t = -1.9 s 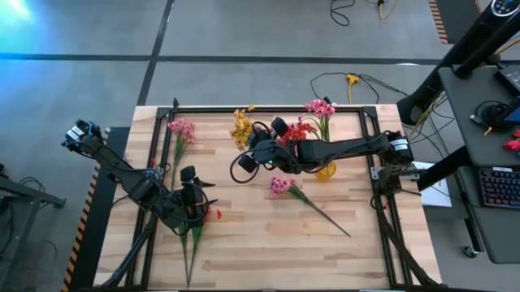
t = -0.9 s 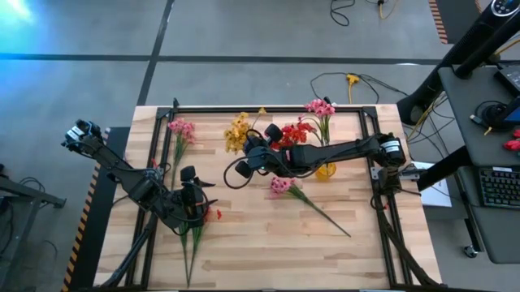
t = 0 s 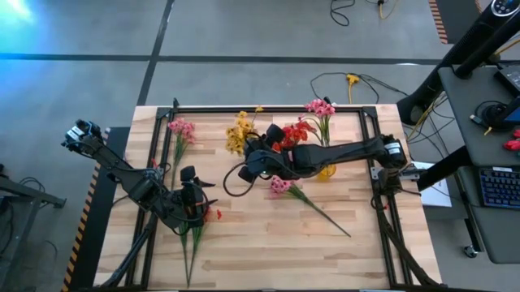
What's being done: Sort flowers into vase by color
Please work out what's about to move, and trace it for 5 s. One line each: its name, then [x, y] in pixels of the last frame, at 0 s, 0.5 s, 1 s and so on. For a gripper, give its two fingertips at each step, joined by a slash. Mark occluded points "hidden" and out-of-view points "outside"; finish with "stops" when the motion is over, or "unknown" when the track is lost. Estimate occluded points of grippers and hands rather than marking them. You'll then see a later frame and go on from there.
red flower sprig: [199, 230] [199, 230] [199, 230] [199, 230] [199, 230] [199, 230] [211, 235] [223, 238] [230, 238] [238, 237] [240, 234]
robot's left gripper: [215, 186]/[217, 198] [215, 189]/[217, 202] [211, 210]/[214, 220] [213, 231]/[218, 241] [194, 237]/[203, 244] [193, 237]/[200, 241] [197, 240]/[197, 241] [218, 251]/[218, 251] [226, 245]/[226, 245] [232, 221]/[232, 221] [238, 245]/[238, 245]
robot's right gripper: [244, 149]/[251, 140] [260, 172]/[265, 161] [283, 205]/[285, 194] [293, 210]/[294, 198] [298, 219]/[299, 202] [301, 223]/[300, 204] [300, 223]/[300, 204] [292, 235]/[291, 215] [260, 248]/[259, 227] [259, 234]/[261, 214] [267, 238]/[268, 218]

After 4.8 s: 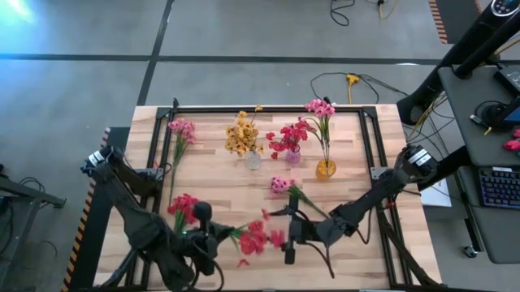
red flower sprig: [242, 237] [238, 230] [241, 220] [242, 214] [244, 210] [247, 200] [265, 170] [292, 146] [303, 139] stops
robot's left gripper: [234, 230]/[234, 230] [239, 232]/[239, 232] [241, 220]/[241, 220] [247, 209]/[247, 209] [249, 211]/[249, 212] [247, 201]/[248, 211] [232, 190]/[233, 207] [224, 184]/[226, 201] [224, 181]/[226, 197] [222, 175]/[226, 191] [222, 175]/[226, 191]
robot's right gripper: [262, 236]/[263, 216] [264, 241]/[265, 220] [245, 226]/[244, 206] [240, 225]/[240, 204] [237, 210]/[238, 200] [236, 206]/[236, 205] [257, 165]/[258, 164] [291, 148]/[291, 148] [300, 138]/[300, 138] [294, 139]/[294, 139] [299, 137]/[300, 137]

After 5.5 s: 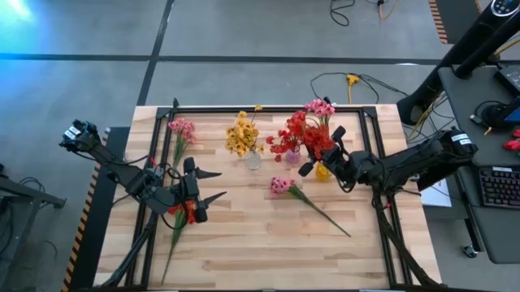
robot's left gripper: [222, 175]/[226, 191] [222, 175]/[226, 191] [222, 175]/[226, 191] [222, 175]/[226, 191] [222, 175]/[226, 191] [222, 175]/[226, 191] [222, 176]/[226, 192] [224, 189]/[227, 204] [220, 186]/[224, 201] [215, 183]/[220, 198] [210, 181]/[216, 195]
robot's right gripper: [300, 133]/[300, 133] [300, 132]/[300, 132] [299, 133]/[299, 133] [299, 134]/[299, 133] [296, 136]/[303, 130] [290, 141]/[302, 130] [291, 141]/[305, 127] [292, 148]/[305, 131] [287, 181]/[294, 162] [294, 202]/[304, 185] [328, 217]/[337, 199]

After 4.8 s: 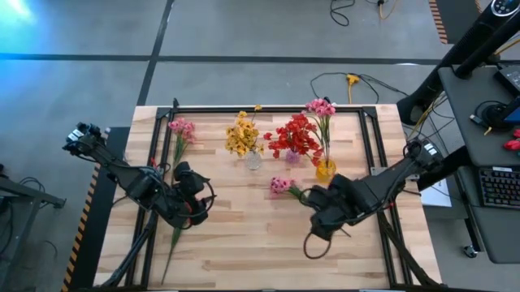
pink flower sprig: [301, 200] [301, 200] [301, 200] [301, 200] [301, 200] [301, 200] [301, 200] [297, 196] [282, 200] [278, 211] [285, 224]
robot's left gripper: [210, 181]/[216, 195] [210, 181]/[216, 195] [210, 181]/[216, 195] [210, 180]/[216, 194] [210, 179]/[216, 193] [210, 179]/[216, 193] [210, 178]/[216, 192] [210, 178]/[216, 192] [214, 178]/[220, 192] [233, 193]/[235, 210] [254, 205]/[255, 223]
robot's right gripper: [316, 216]/[324, 199] [329, 217]/[337, 199] [322, 217]/[330, 200] [313, 213]/[321, 197] [306, 209]/[314, 195] [303, 202]/[309, 191] [305, 199]/[307, 196] [304, 197]/[304, 197] [294, 200]/[294, 200] [287, 203]/[287, 203] [283, 211]/[283, 211]

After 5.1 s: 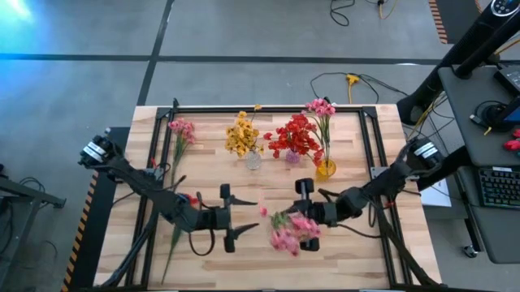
pink flower sprig: [286, 226] [281, 229] [277, 226] [278, 217] [278, 216] [279, 216] [279, 215] [290, 199] [311, 163] [322, 146] [329, 137]
robot's left gripper: [257, 205]/[259, 223] [266, 211]/[266, 225] [263, 208]/[263, 209] [254, 203]/[254, 203] [253, 202]/[253, 202] [254, 201]/[254, 202] [255, 201]/[255, 202] [249, 193]/[251, 206] [238, 187]/[241, 202] stops
robot's right gripper: [280, 215]/[280, 215] [269, 221]/[269, 221] [264, 214]/[264, 213] [259, 205]/[260, 198] [258, 211]/[261, 192] [253, 210]/[257, 188] [249, 207]/[250, 197] [255, 192]/[255, 192] [303, 154]/[303, 154] [311, 150]/[311, 150] [326, 135]/[326, 135]

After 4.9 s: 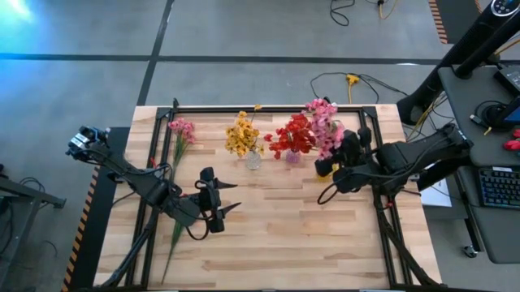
pink flower sprig: [327, 137] [334, 139] [336, 141] [336, 144] [336, 144] [329, 145] [324, 142] [320, 142] stops
robot's left gripper: [238, 186]/[241, 201] [237, 186]/[240, 201] [237, 186]/[240, 201] [237, 186]/[240, 201] [237, 186]/[240, 201] [237, 186]/[240, 201] [237, 186]/[240, 201] [237, 186]/[240, 201] [228, 200]/[231, 213] [201, 230]/[207, 239] [178, 232]/[188, 240]
robot's right gripper: [324, 137]/[324, 137] [330, 132]/[330, 132] [330, 137]/[330, 136] [329, 140]/[329, 140] [329, 140]/[329, 140] [325, 141]/[332, 139] [321, 142]/[333, 137] [320, 145]/[332, 140] [324, 151]/[336, 145] [334, 173]/[345, 166] [334, 187]/[344, 179]

